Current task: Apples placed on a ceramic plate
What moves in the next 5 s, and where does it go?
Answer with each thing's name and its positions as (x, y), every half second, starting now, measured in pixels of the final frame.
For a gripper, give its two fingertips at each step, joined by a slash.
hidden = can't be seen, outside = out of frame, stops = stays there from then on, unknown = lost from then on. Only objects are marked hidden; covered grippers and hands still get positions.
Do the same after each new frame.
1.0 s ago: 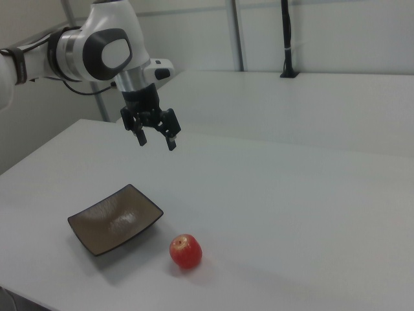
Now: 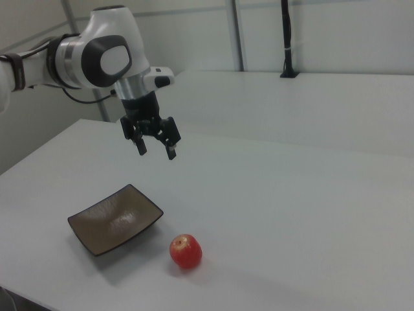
red apple: (186, 251) (186, 251) (186, 251) (185, 251) (181, 248) (164, 225) (146, 201) (132, 195) (121, 207) (111, 218) (110, 220)
gripper: (173, 157)/(146, 153) (188, 190)/(161, 188) (197, 223)/(168, 222) (199, 237)/(171, 237) (198, 250)/(174, 250) (199, 236)/(176, 237) (173, 186)/(154, 185) (135, 197)/(116, 196) (136, 197)/(113, 197) (143, 184)/(119, 183) (159, 156)/(137, 150)

